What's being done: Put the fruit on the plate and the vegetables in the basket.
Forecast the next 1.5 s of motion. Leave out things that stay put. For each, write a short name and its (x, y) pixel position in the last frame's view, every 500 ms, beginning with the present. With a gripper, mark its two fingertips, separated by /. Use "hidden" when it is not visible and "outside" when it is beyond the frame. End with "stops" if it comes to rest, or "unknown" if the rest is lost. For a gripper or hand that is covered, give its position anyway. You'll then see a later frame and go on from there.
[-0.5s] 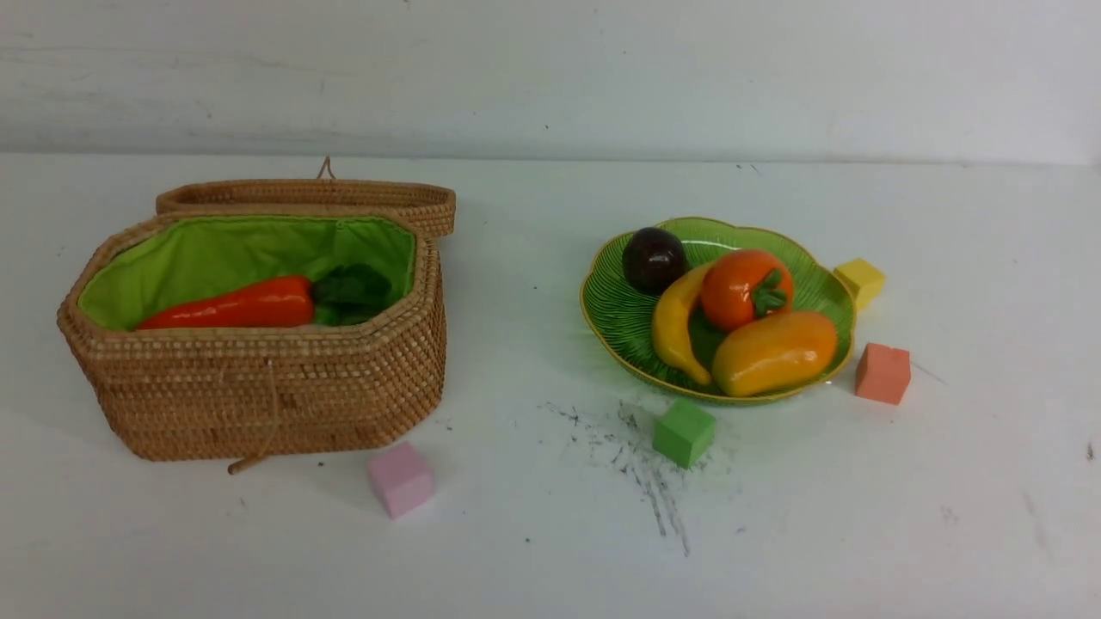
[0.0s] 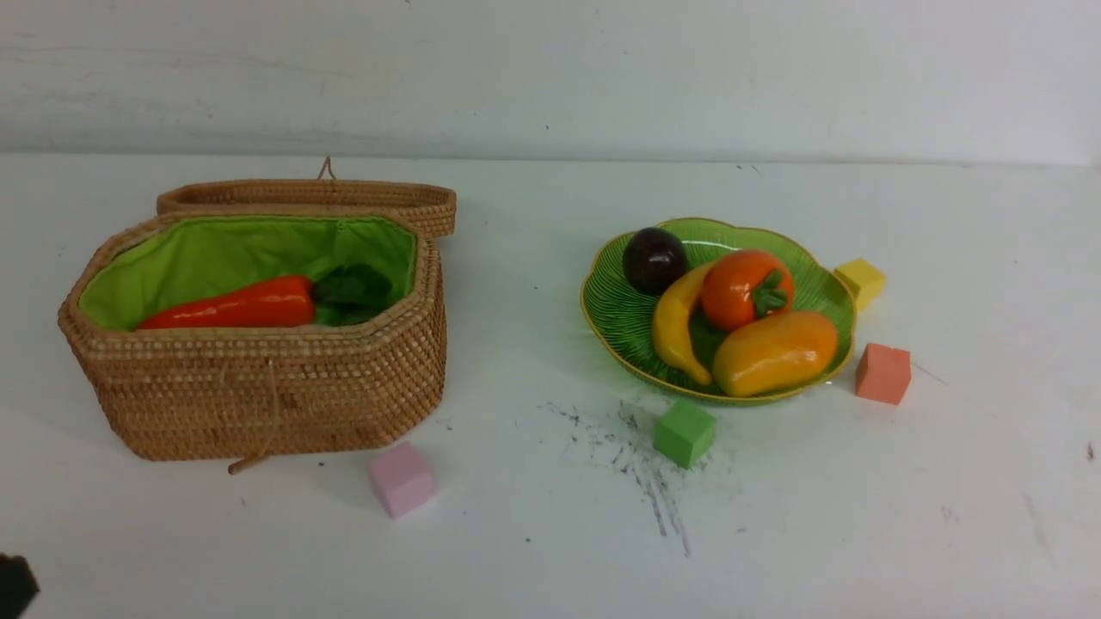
robot's left gripper: (27, 590)/(31, 591) outside stops

